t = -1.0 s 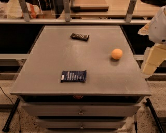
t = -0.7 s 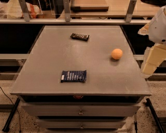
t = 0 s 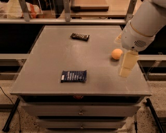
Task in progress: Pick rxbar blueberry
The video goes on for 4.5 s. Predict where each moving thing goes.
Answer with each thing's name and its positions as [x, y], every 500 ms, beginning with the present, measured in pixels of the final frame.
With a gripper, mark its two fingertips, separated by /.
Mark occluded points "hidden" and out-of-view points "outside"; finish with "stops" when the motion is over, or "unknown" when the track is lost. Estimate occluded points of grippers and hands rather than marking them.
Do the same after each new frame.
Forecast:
blue snack bar: [74, 76] [74, 76] [74, 76] [74, 76] [74, 76] [74, 76] [74, 76] [74, 76] [73, 73] [74, 73]
robot gripper: [123, 79]/[115, 42] [113, 82]/[107, 46] [103, 85]/[98, 50] [90, 88]/[85, 53] [80, 90]/[76, 56] [76, 90]/[73, 58] [73, 88]/[72, 61] [71, 84]/[70, 64] [69, 77]/[68, 68] [70, 77]/[69, 67]

